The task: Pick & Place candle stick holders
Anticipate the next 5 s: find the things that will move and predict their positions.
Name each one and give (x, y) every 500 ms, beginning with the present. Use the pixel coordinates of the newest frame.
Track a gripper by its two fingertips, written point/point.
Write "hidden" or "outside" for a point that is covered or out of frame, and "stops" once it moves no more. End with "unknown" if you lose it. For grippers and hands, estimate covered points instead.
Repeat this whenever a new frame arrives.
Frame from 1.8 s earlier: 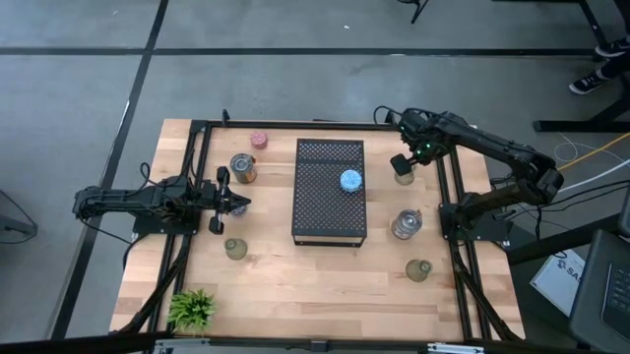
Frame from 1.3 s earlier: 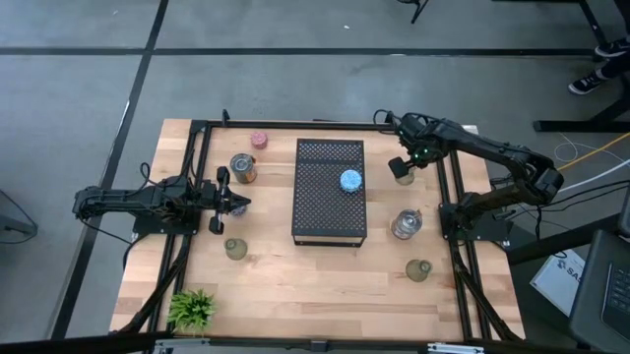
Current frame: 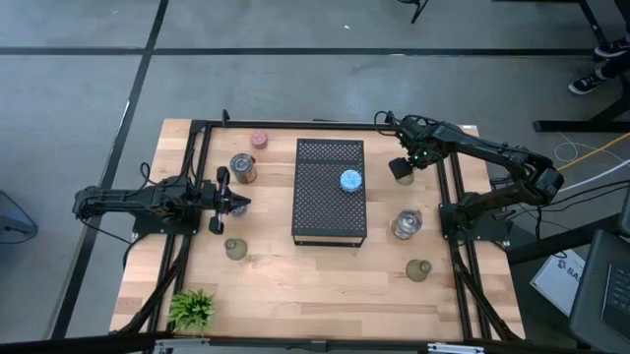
green glass candlestick holder: (405, 175) (406, 175) (406, 173) (406, 169) (403, 163) (401, 157) (396, 170) (390, 188) (384, 197) (362, 201) (346, 203)
robot's right gripper: (404, 169)/(416, 165) (405, 169)/(415, 165) (405, 169)/(415, 165) (407, 163)/(417, 158) (406, 155)/(416, 150) (406, 151)/(415, 146) (400, 161)/(409, 154) (395, 183)/(401, 174) (389, 194)/(394, 183) (366, 198)/(369, 186) (348, 198)/(351, 186)

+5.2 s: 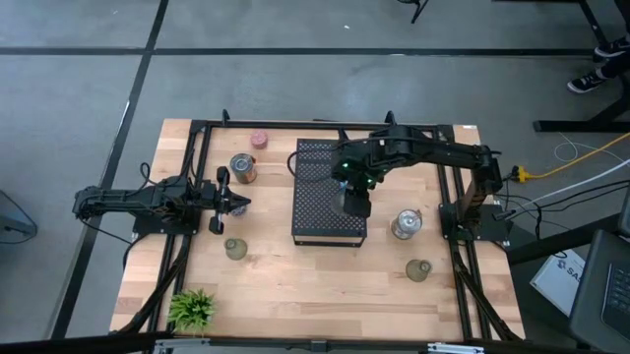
green glass candlestick holder: (343, 204) (340, 212) (335, 212) (330, 210) stops
robot's right gripper: (347, 200)/(349, 188) (344, 209)/(345, 196) (338, 208)/(339, 195) (332, 214)/(332, 201) (332, 215)/(332, 202) (332, 214)/(332, 201) (331, 214)/(332, 201) (331, 218)/(332, 196) (339, 211)/(343, 186) (345, 207)/(352, 180) (363, 207)/(373, 182)

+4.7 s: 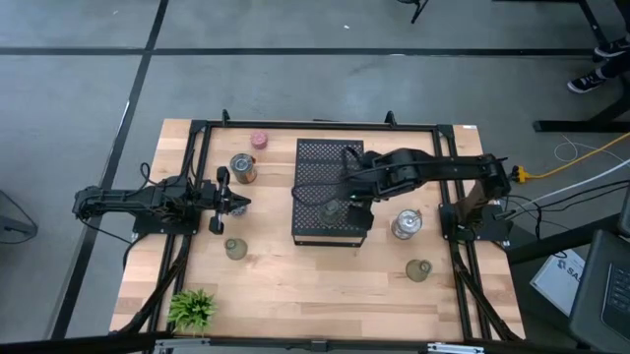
robot's right gripper: (351, 207)/(360, 181) (371, 207)/(380, 182) (386, 214)/(396, 190) (384, 213)/(394, 190) (388, 217)/(398, 194) (399, 227)/(408, 205) (413, 248)/(415, 222) (431, 269)/(425, 241) (436, 278)/(427, 251) (431, 282)/(422, 255) (428, 281)/(419, 256)

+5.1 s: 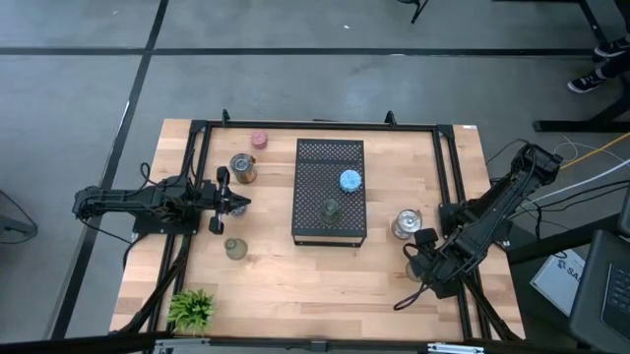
green glass candlestick holder: (418, 269) (418, 269) (418, 269) (418, 270) (418, 270) (419, 270) (420, 269) (419, 257) (391, 244) (362, 222) (359, 219)
robot's right gripper: (428, 281)/(419, 257) (426, 278)/(420, 259) (420, 279)/(415, 266) (423, 277)/(418, 264) (423, 277)/(419, 263) (422, 276)/(419, 264) (420, 276)/(417, 263) (417, 264)/(416, 251) (391, 245)/(391, 233) (367, 225)/(369, 213) (361, 217)/(364, 206)

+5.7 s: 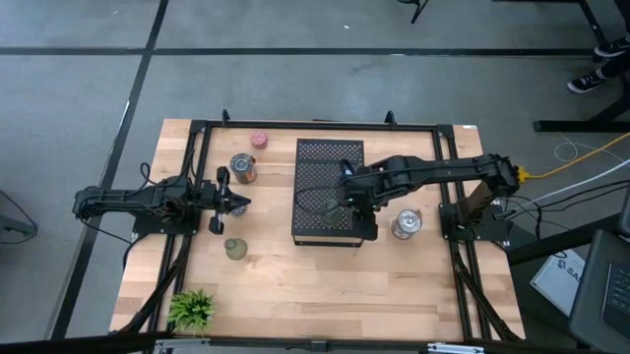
robot's right gripper: (355, 218)/(356, 206) (350, 218)/(351, 206) (350, 218)/(351, 206) (350, 219)/(352, 205) (351, 218)/(353, 200) (351, 220)/(353, 195) (366, 214)/(370, 188) (383, 213)/(391, 185) (404, 220)/(414, 197) (404, 224)/(413, 199) (409, 231)/(414, 205)

